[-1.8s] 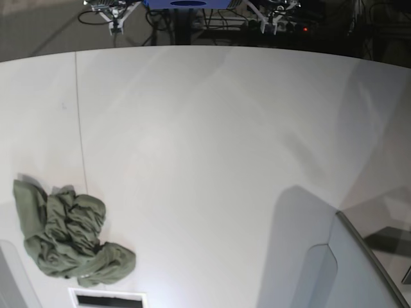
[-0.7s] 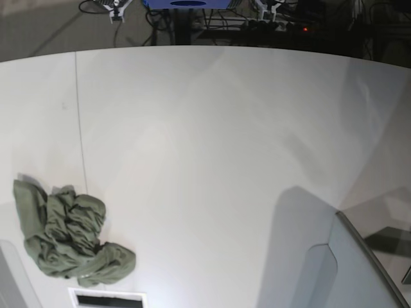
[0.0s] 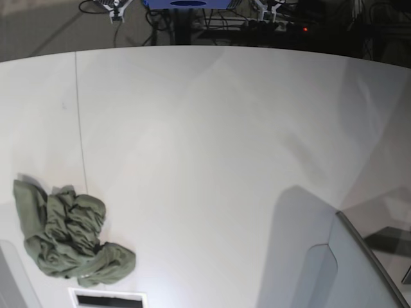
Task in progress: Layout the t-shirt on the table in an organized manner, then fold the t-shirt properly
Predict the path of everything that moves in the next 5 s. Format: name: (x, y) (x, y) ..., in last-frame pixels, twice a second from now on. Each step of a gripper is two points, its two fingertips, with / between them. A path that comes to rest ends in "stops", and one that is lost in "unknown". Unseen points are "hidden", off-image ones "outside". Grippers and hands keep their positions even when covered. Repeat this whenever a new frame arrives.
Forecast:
olive green t-shirt: (70, 237) (70, 237) (70, 237) (70, 237) (70, 237) (70, 237) (70, 237) (70, 237) (70, 237) (70, 236) (72, 223)
robot's left gripper: outside outside (283, 2)/(283, 2) (278, 48)/(278, 48) (273, 118)/(272, 118) (269, 142)/(269, 142) (282, 159)/(282, 159) (291, 159)/(264, 160) stops
robot's right gripper: outside outside outside (67, 91)/(67, 91) (46, 205)/(22, 205) (61, 233)/(31, 232) (77, 256)/(46, 254) (69, 233)/(39, 228) (78, 218)/(54, 215) (71, 211)/(70, 211) (99, 176)/(98, 176)

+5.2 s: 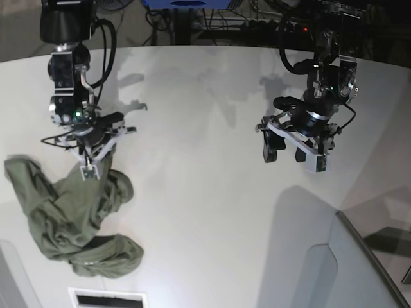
olive green t-shirt: (74, 215) (108, 164) (116, 154) (124, 152) (147, 138) (147, 138) (148, 138) (149, 138) (152, 141) (145, 138) (149, 133)
robot's left gripper: (296, 158)/(269, 158) (290, 151)/(263, 150) (195, 156)/(169, 145) (170, 124)/(167, 122) (212, 122)/(209, 119) (212, 122)/(209, 120) (212, 121)/(210, 119) (215, 122)/(212, 120) (240, 128)/(237, 126) (242, 129)/(239, 128) (235, 140)/(232, 138)
robot's right gripper: (113, 158)/(112, 158) (181, 102)/(180, 102) (129, 147)/(114, 152) (91, 163)/(90, 163) (124, 182)/(105, 191) (136, 176)/(118, 187) (138, 178)/(126, 185) (117, 200)/(116, 201) (60, 200)/(60, 200) (27, 154)/(27, 154) (21, 135)/(17, 130)

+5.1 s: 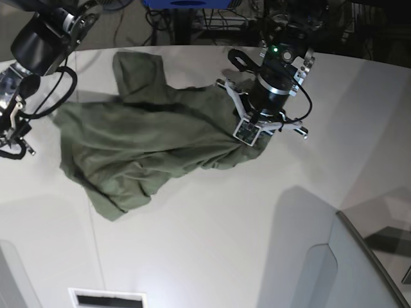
olive green t-shirt: (151, 132) (164, 131) (163, 131) (146, 130) (135, 130) (134, 130) (134, 130) (134, 129) (128, 121) (126, 114) (124, 111)
robot's left gripper: (247, 142)/(244, 140) (251, 135)/(249, 134) (260, 133)/(232, 116) (311, 134)/(270, 116) (303, 113)/(296, 110) (289, 88)/(288, 88) (274, 75)/(274, 75) (274, 74)/(274, 74) (274, 75)/(274, 75) (272, 101)/(272, 101) (194, 138)/(194, 138)
robot's right gripper: (16, 137)/(11, 131) (83, 169)/(83, 169) (95, 157)/(94, 157) (48, 153)/(48, 153) (35, 176)/(35, 176) (78, 114)/(78, 114) (106, 96)/(92, 94) (112, 82)/(110, 82) (80, 69)/(79, 68) (59, 53)/(58, 53) (60, 42)/(59, 42)

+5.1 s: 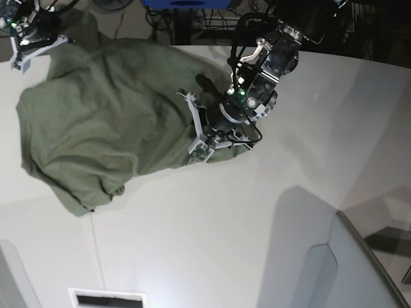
olive green t-shirt: (123, 111) (123, 114) (123, 117) (126, 118) (124, 132) (121, 146) stops
robot's left gripper: (195, 138)/(195, 138) (210, 137)/(209, 137) (209, 147)/(209, 147) (222, 145)/(222, 145) (211, 178)/(211, 178) (218, 188)/(218, 188) (278, 148)/(241, 144) (264, 141)/(229, 139) (242, 136)/(241, 136) (241, 144)/(240, 144) (243, 140)/(242, 140)
robot's right gripper: (54, 40)/(54, 40) (58, 32)/(58, 32) (27, 102)/(18, 98) (60, 120)/(60, 120) (56, 170)/(56, 170) (46, 173)/(46, 173) (67, 144)/(67, 144) (68, 131)/(68, 131) (65, 126)/(65, 126) (41, 113)/(30, 108) (49, 106)/(38, 100)

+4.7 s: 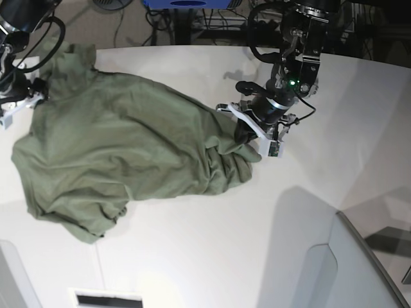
olive green t-shirt: (121, 146) (122, 146) (122, 146) (122, 145) (115, 145) (137, 162) (152, 257) (121, 234) (56, 136) (49, 123) (49, 123)
robot's left gripper: (241, 140)/(240, 140) (243, 140)/(242, 140) (243, 142)/(242, 142) (243, 142)/(242, 142) (276, 161)/(275, 161) (292, 198)/(291, 198) outside (302, 286)/(301, 286) (352, 270)/(352, 270) (164, 213)/(164, 212) (102, 153)/(78, 129)
robot's right gripper: (46, 103)/(34, 97) (51, 108)/(39, 102) (42, 123)/(30, 117) (56, 121)/(45, 116) (4, 119)/(3, 119) (29, 167)/(28, 167) outside outside outside outside outside

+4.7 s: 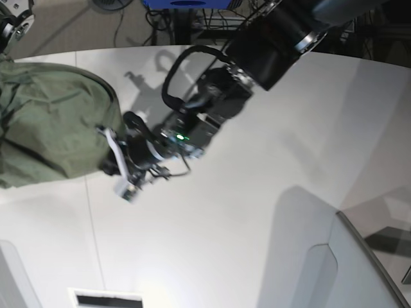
olive green t-shirt: (49, 123) (49, 123) (50, 124) (70, 127) (121, 130) (159, 135) (176, 144) (171, 143) stops
robot's left gripper: (106, 167)/(97, 161) (111, 136)/(91, 112) (126, 138)/(110, 113) (144, 139)/(137, 129) (226, 146)/(216, 139) (264, 170)/(254, 165) (276, 198)/(266, 194) (276, 206)/(265, 201) (275, 212)/(262, 207) (276, 202)/(256, 202) (271, 99)/(253, 97)
robot's right gripper: outside outside outside (2, 167)/(2, 167) (14, 155)/(13, 155) (48, 163)/(47, 163) (56, 163)/(55, 163) (29, 147)/(28, 146) (12, 146)/(4, 131) (29, 129)/(15, 121) (36, 117)/(22, 110)

